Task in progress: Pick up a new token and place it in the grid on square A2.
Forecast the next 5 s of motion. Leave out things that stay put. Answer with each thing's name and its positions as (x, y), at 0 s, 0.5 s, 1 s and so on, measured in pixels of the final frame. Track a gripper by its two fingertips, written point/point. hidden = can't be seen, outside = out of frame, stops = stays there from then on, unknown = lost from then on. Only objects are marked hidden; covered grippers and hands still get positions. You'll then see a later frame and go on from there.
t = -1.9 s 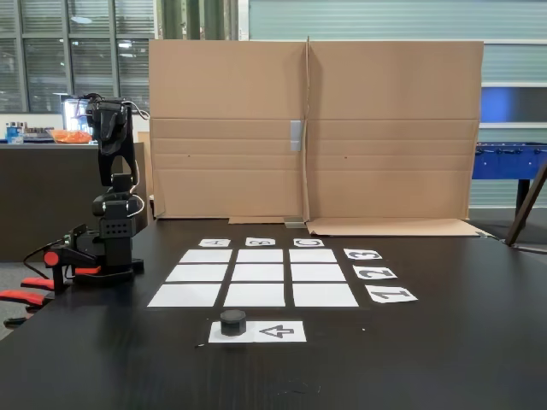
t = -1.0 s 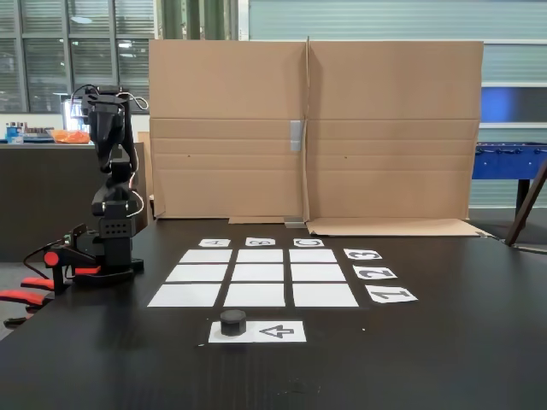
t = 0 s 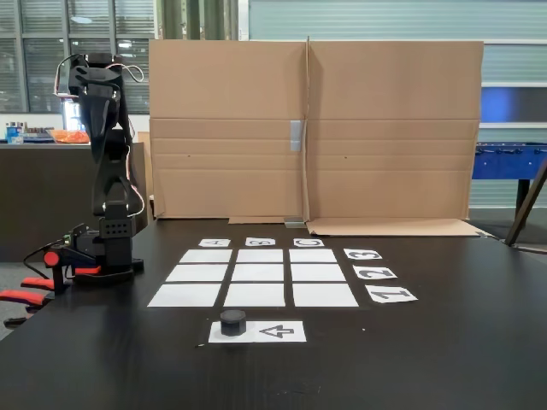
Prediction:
black robot gripper: (97, 165)/(97, 162) (97, 209)/(99, 208) (95, 241)/(105, 239) (105, 268)/(127, 270) (127, 281)/(162, 288) (158, 298)/(196, 302) (185, 309)/(226, 311) (205, 318)/(248, 318) (213, 322)/(256, 322) (219, 326)/(261, 326) (220, 326)/(253, 328)

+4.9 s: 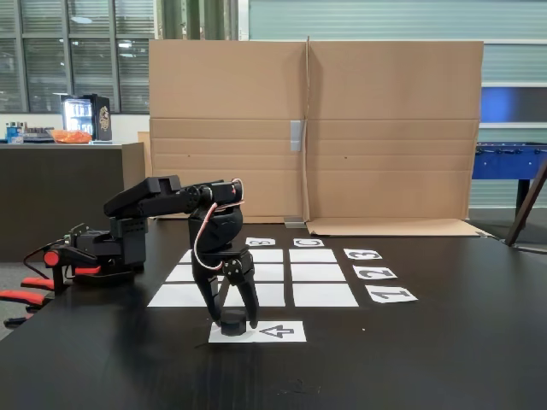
black cylindrical token: (233, 322) (232, 322) (233, 301) (232, 269) (231, 234) (220, 219) (203, 217) (193, 222) (188, 231) (190, 241) (193, 249)
black robot gripper: (220, 326)/(254, 328) (219, 324)/(249, 328) (221, 305)/(250, 305) (220, 274)/(248, 272) (219, 239)/(246, 237) (208, 224)/(233, 221) (191, 222)/(214, 219) (182, 227)/(203, 222) (178, 238)/(197, 230) (181, 247)/(198, 239) (184, 256)/(200, 247)

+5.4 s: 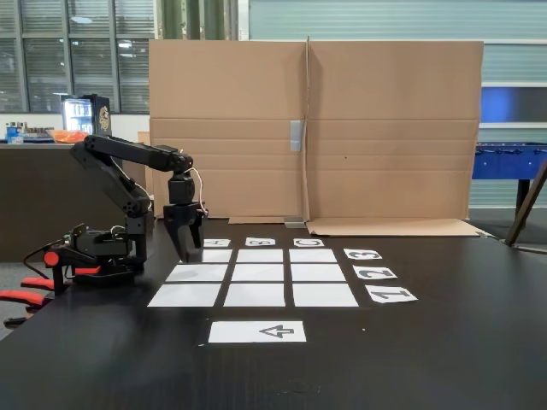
black cylindrical token: (194, 255) (193, 262) (192, 267) stops
black robot gripper: (185, 262)/(201, 253) (183, 269)/(200, 258) (183, 273)/(199, 262) (183, 273)/(201, 263) (184, 273)/(205, 263) (187, 267)/(211, 256) (195, 252)/(220, 239) (208, 224)/(236, 211) (225, 192)/(256, 175) (220, 174)/(251, 150) (200, 166)/(229, 135)

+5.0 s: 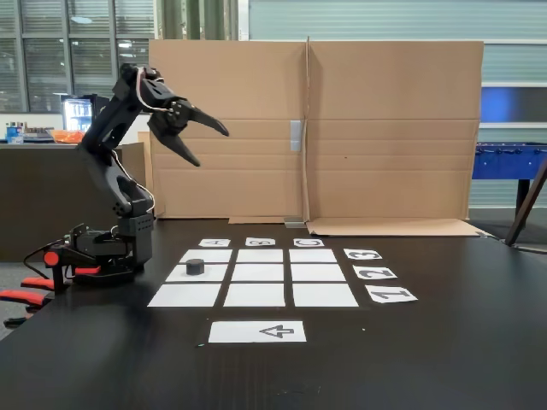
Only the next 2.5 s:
black robot gripper: (200, 166)/(229, 135) (177, 168)/(203, 135) (169, 165)/(191, 129) (176, 161)/(197, 125) (185, 157)/(204, 121) (181, 155)/(197, 117)

